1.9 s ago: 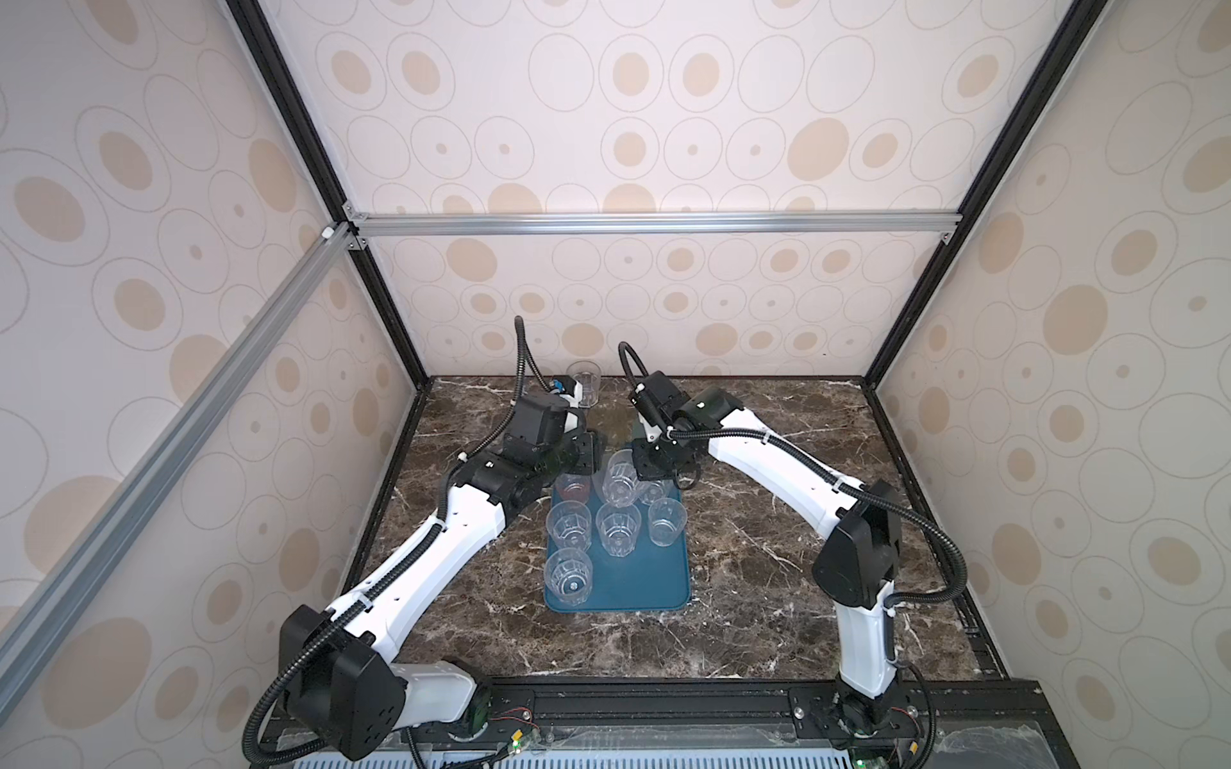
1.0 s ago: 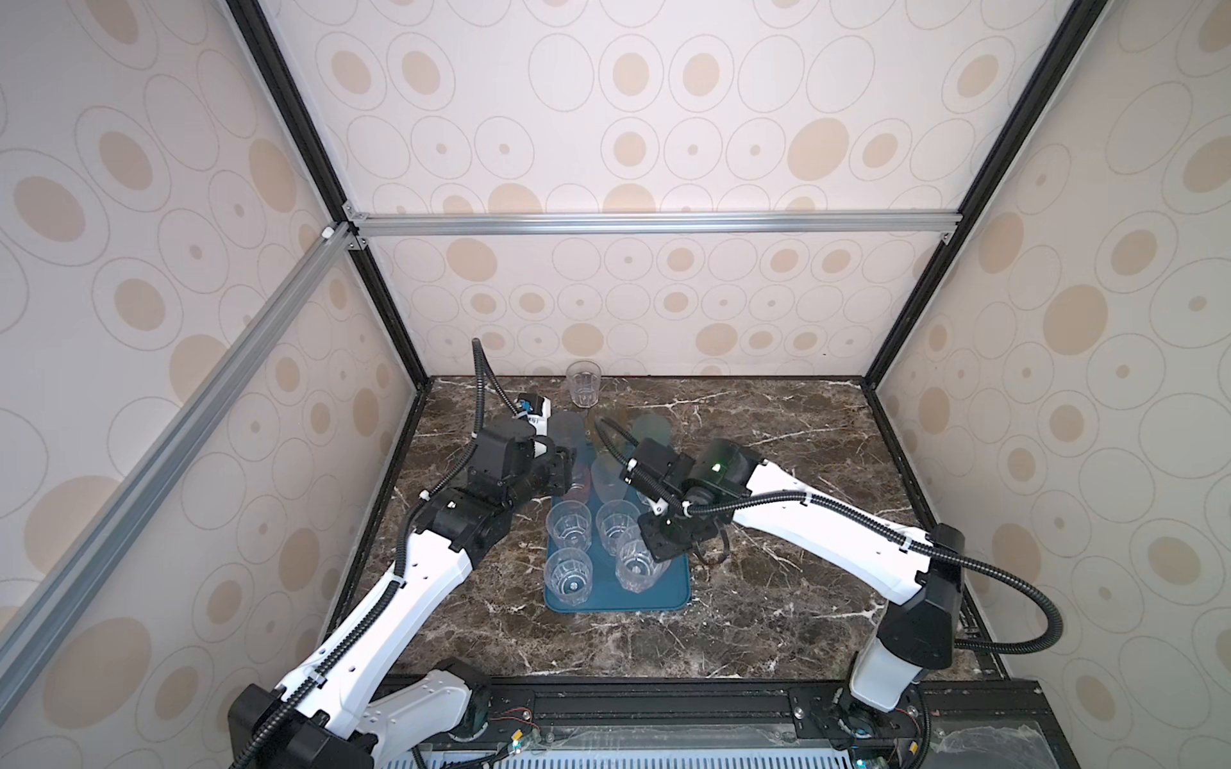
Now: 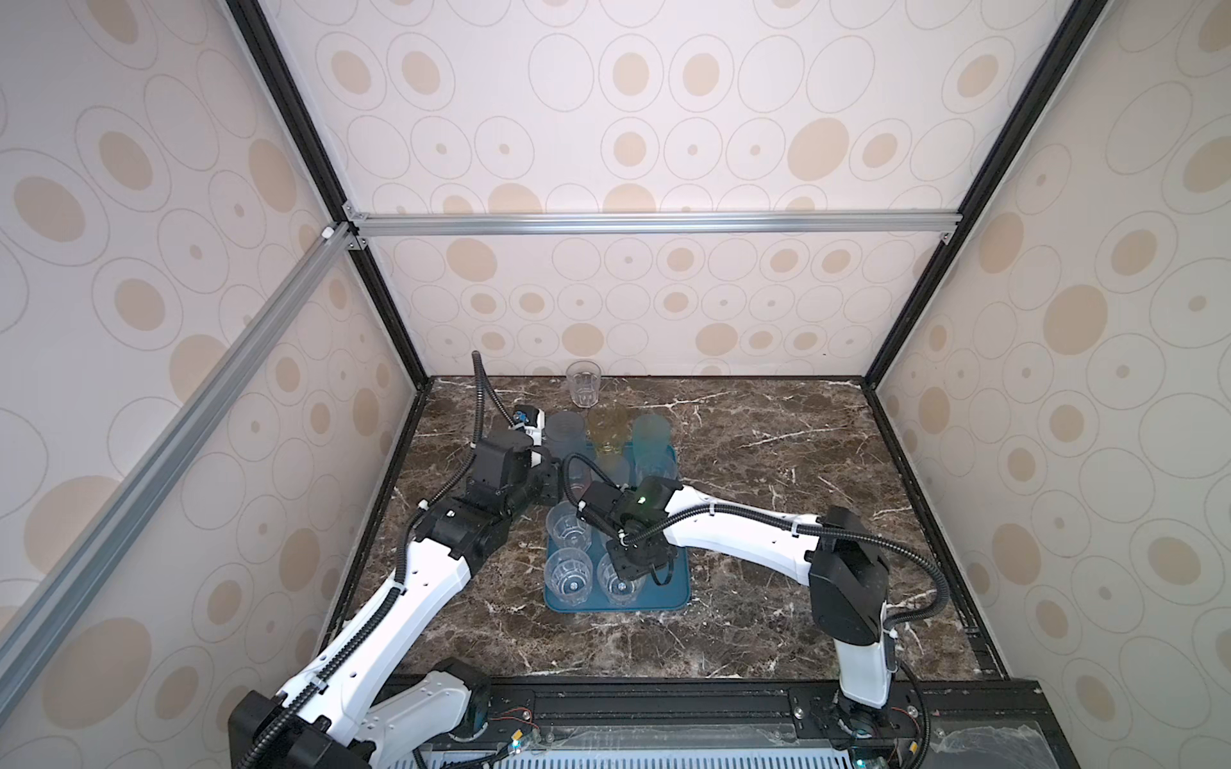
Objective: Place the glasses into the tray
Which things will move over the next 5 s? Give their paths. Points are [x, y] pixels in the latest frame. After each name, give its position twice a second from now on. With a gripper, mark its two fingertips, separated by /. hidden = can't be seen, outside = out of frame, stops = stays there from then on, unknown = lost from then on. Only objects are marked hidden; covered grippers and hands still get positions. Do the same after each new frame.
clear faceted glass: [583, 383] [583, 383] [583, 383] [583, 383] [583, 384] [586, 386] [585, 378] [582, 362] [589, 344] [610, 402] [629, 427]
left gripper: [566, 494]/[567, 465] [546, 454]/[548, 425] [548, 388]/[546, 365] [567, 392]/[566, 371] [580, 395]/[578, 375] [582, 395]/[582, 379] [579, 389]/[579, 373] [576, 376]/[576, 359] [583, 363]/[583, 344] [604, 419]/[602, 400] [617, 442]/[615, 419]
right gripper: [623, 577]/[612, 552] [650, 515]/[642, 490] [671, 479]/[667, 454] [669, 477]/[667, 452] [668, 478]/[666, 455] [667, 480]/[665, 457] [668, 483]/[664, 459] [666, 469]/[663, 445] [652, 400]/[652, 371] [627, 417]/[625, 392] [633, 434]/[623, 415]

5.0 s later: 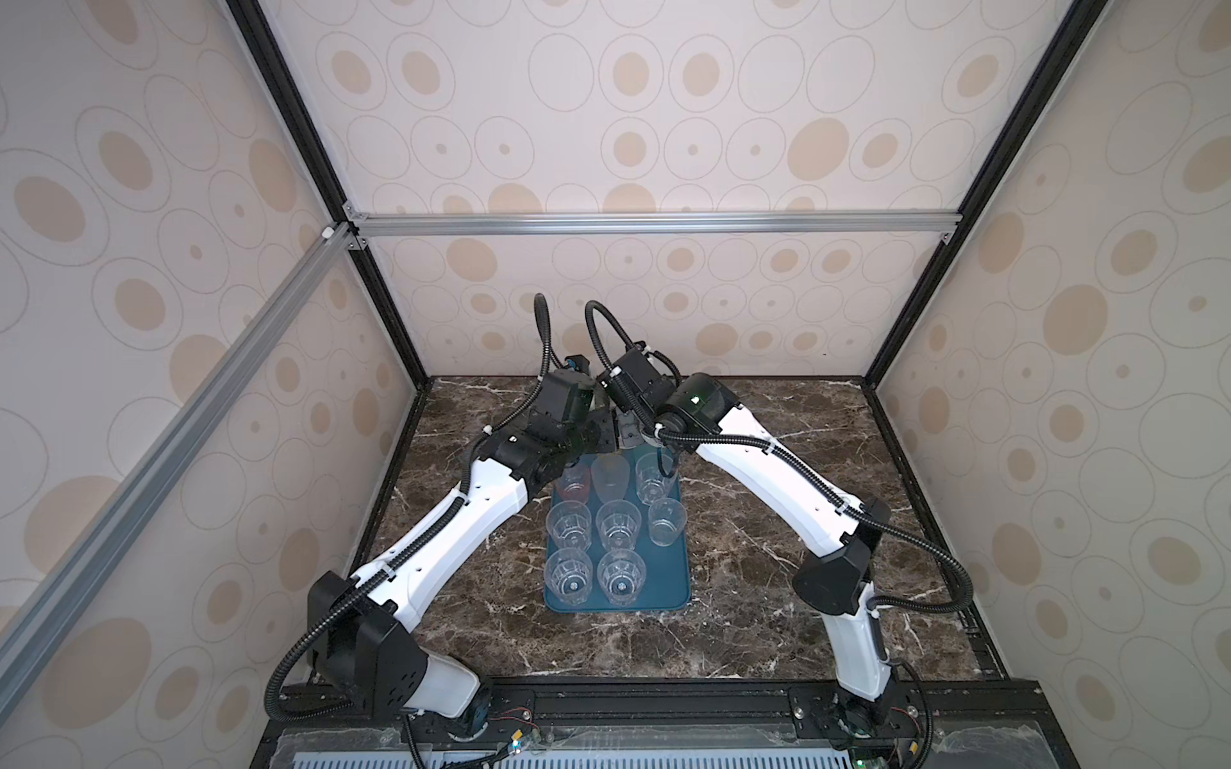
clear faceted glass: [629, 427] [641, 443] [671, 490] [692, 548] [671, 564] stops
left gripper: [617, 442]/[615, 419] [602, 447]/[601, 417] [581, 466]/[581, 434] [569, 489]/[571, 459] [565, 492]/[566, 462] [558, 491]/[559, 460] [528, 509]/[519, 478] [506, 533]/[490, 504] [510, 525]/[498, 502] [510, 517]/[500, 496] [514, 513]/[506, 490]
right gripper: [633, 434]/[623, 415] [647, 449]/[638, 431] [677, 493]/[669, 475] [702, 549]/[694, 530] [680, 562]/[672, 542] [682, 560]/[673, 535] [743, 527]/[744, 500] [789, 504]/[794, 477] [789, 508]/[793, 484] stops

